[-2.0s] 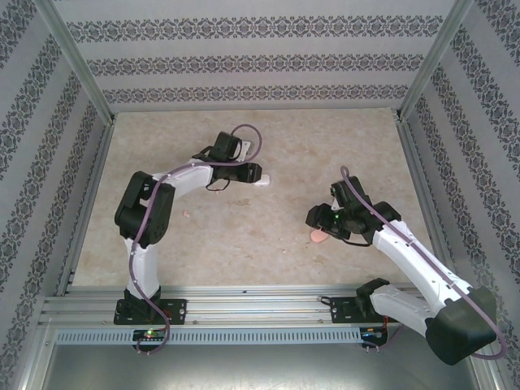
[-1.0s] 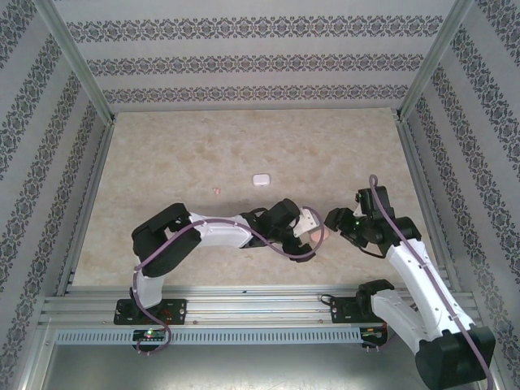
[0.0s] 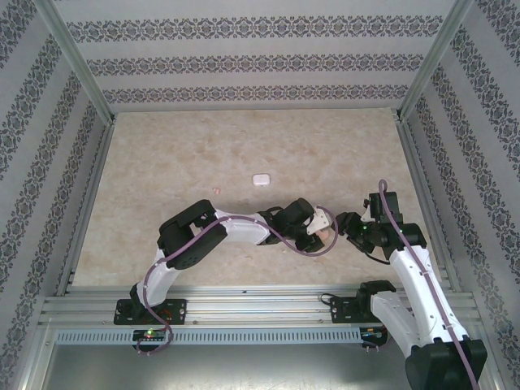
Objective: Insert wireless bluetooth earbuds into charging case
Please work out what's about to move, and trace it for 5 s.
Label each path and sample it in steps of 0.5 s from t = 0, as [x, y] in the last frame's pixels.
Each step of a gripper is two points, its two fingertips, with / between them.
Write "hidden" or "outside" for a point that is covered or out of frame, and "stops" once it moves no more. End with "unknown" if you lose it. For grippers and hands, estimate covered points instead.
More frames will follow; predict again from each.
pink charging case: [321, 235] [304, 231] [264, 203] [250, 211] [247, 214] [248, 216] [247, 213] [245, 203] [244, 193] [239, 189] [236, 189]
robot's left gripper: [319, 230]/[324, 241] [307, 234]/[311, 241] [265, 199]/[269, 206] [252, 209]/[255, 219] [249, 213]/[252, 222] [251, 215]/[253, 223] [248, 214]/[251, 223] [239, 200]/[247, 219] [229, 186]/[235, 201] [234, 185]/[237, 199] [235, 185]/[237, 197]
robot's right gripper: [334, 223]/[347, 234] [334, 222]/[346, 232] [302, 208]/[315, 213] [261, 206]/[275, 210] [255, 208]/[268, 213] [250, 212]/[263, 217] [245, 214]/[250, 216] [245, 211]/[249, 214] [246, 190]/[248, 194] [241, 186]/[243, 190] [239, 185]/[240, 189]

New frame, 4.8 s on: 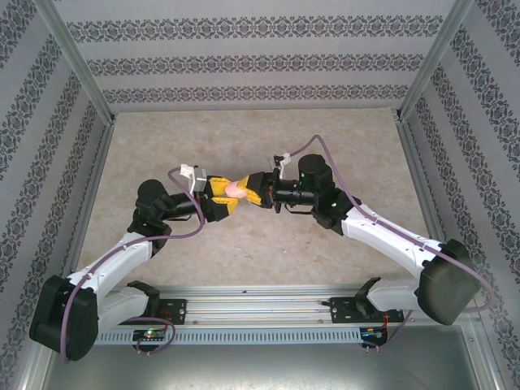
pink charging case: [236, 189] [236, 189] [235, 188] [236, 191] [236, 196] [235, 200] [234, 200] [234, 197] [236, 195] [236, 195] [236, 201]
robot's left gripper: [235, 185]/[238, 198] [236, 186]/[238, 194] [236, 186]/[238, 196] [237, 187]/[238, 195] [237, 196]/[236, 204] [237, 200]/[236, 207] [237, 201]/[235, 209] [236, 198]/[236, 205] [236, 196]/[236, 203] [236, 199]/[235, 206] [236, 201]/[235, 207]
robot's right gripper: [239, 186]/[240, 190] [238, 186]/[240, 190] [237, 186]/[239, 190] [236, 180]/[241, 191] [249, 187]/[260, 181] [237, 210]/[245, 197] [238, 206]/[243, 198] [240, 196]/[244, 192] [241, 186]/[248, 182] [244, 177]/[253, 175] [246, 177]/[257, 174]

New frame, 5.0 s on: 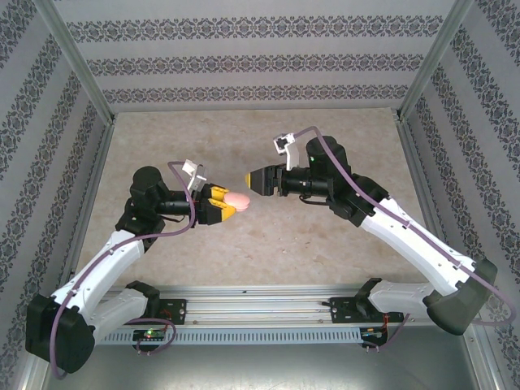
robot's left gripper: [236, 201]/[235, 207] [237, 198]/[236, 204] [237, 198]/[236, 204] [237, 199]/[236, 205] [235, 201]/[233, 210] [230, 199]/[229, 222] [233, 199]/[231, 218] stops
robot's right gripper: [246, 176]/[257, 174] [240, 200]/[254, 188] [238, 200]/[250, 187] [235, 186]/[246, 179] [235, 189]/[236, 188] [232, 194]/[233, 191] stops

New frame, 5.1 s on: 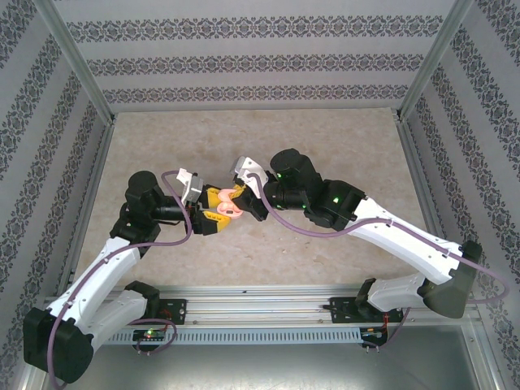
pink charging case: [230, 203] [230, 202] [229, 199] [227, 194] [220, 176] [211, 155] [192, 140] [184, 136] [184, 136] [184, 136] [195, 145]
robot's left gripper: [232, 202]/[231, 218] [232, 205]/[231, 216] [232, 206]/[231, 214] [229, 201]/[229, 208] [219, 185]/[222, 190] [212, 163]/[216, 166] [193, 146]/[197, 148] [185, 142]/[189, 143] stops
robot's right gripper: [230, 194]/[231, 191] [230, 193]/[232, 188] [228, 194]/[236, 181] [228, 184]/[241, 170] [250, 175]/[265, 172] [234, 205]/[246, 205] [206, 218]/[214, 218] [182, 208]/[190, 208] [180, 210]/[188, 209] [179, 211]/[187, 209] [183, 212]/[188, 211]

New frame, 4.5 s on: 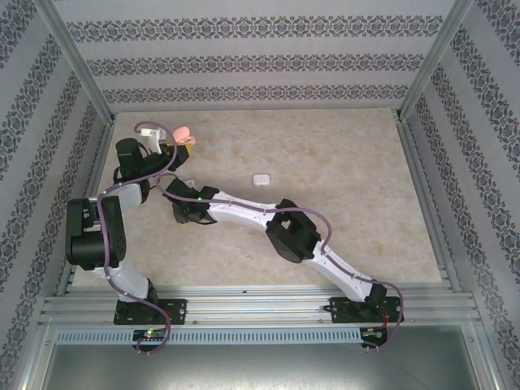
pink charging case: [184, 136] [195, 145] [206, 154] [216, 163] [231, 183] stops
robot's left gripper: [185, 142]/[189, 143] [186, 143]/[190, 144] [187, 150]/[191, 151] [216, 168]/[219, 172] [232, 190]/[235, 197] stops
robot's right gripper: [179, 211]/[187, 210] [183, 212]/[188, 212] [219, 220]/[223, 220] [249, 194]/[254, 194] [238, 187]/[243, 186] [223, 190]/[229, 189] [221, 190]/[227, 189] [219, 189]/[226, 188] [218, 188]/[225, 187] [216, 189]/[226, 188] [223, 189]/[234, 187]

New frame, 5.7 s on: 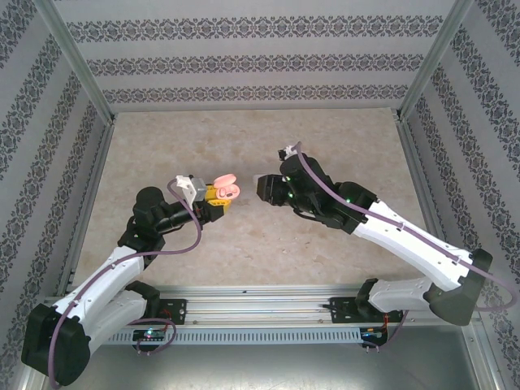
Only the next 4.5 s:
pink charging case: [227, 187] [223, 186] [218, 190] [213, 195] [209, 199] [208, 200] [207, 202] [208, 204] [209, 207] [210, 210]
pink earbud: [230, 193] [227, 192] [222, 196] [217, 200] [213, 204] [212, 206] [211, 208] [212, 211] [213, 213] [214, 216]
robot's left gripper: [226, 191]/[230, 197] [223, 191]/[227, 197] [216, 194]/[221, 200] [210, 200]/[214, 206] [208, 204]/[212, 210] [207, 205]/[211, 211] [206, 207]/[210, 213] [207, 211]/[211, 217] [209, 213]/[213, 220] [209, 215]/[213, 221]
robot's right gripper: [258, 182]/[268, 182] [264, 184]/[274, 185] [238, 187]/[248, 189] [212, 172]/[222, 173] [209, 184]/[220, 184] [209, 186]/[220, 185] [212, 193]/[217, 193] [240, 211]/[244, 209] [264, 235]/[272, 232] [259, 227]/[268, 226]

